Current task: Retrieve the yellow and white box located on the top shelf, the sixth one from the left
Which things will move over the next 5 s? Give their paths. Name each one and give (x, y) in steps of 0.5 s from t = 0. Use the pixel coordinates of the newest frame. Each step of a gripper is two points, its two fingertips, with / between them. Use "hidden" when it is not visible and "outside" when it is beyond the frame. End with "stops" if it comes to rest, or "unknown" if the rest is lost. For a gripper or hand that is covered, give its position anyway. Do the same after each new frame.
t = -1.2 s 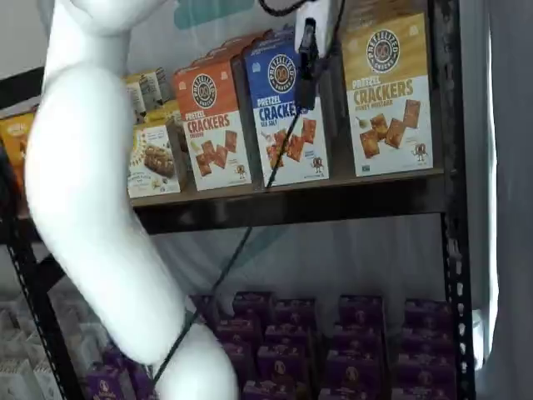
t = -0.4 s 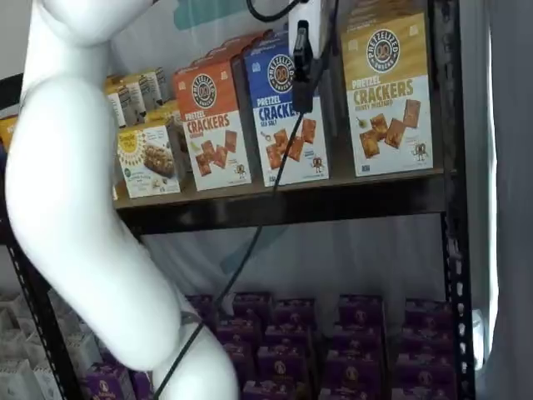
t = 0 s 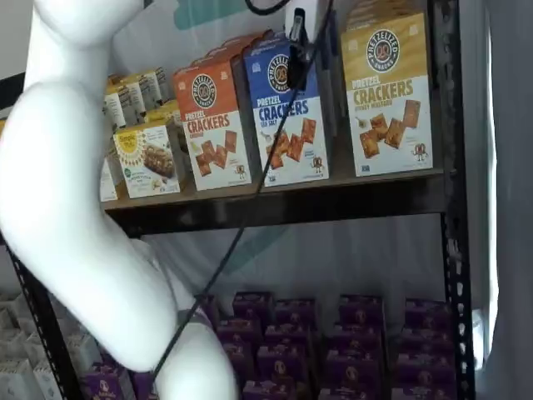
black robot gripper: (296, 88)/(309, 90) (313, 59)/(326, 67) (338, 51)/(348, 60) (349, 49)/(358, 58) (351, 53)/(361, 61) (356, 52)/(365, 61) (362, 53)/(370, 63) (365, 56)/(372, 65) (364, 58)/(372, 66) stops

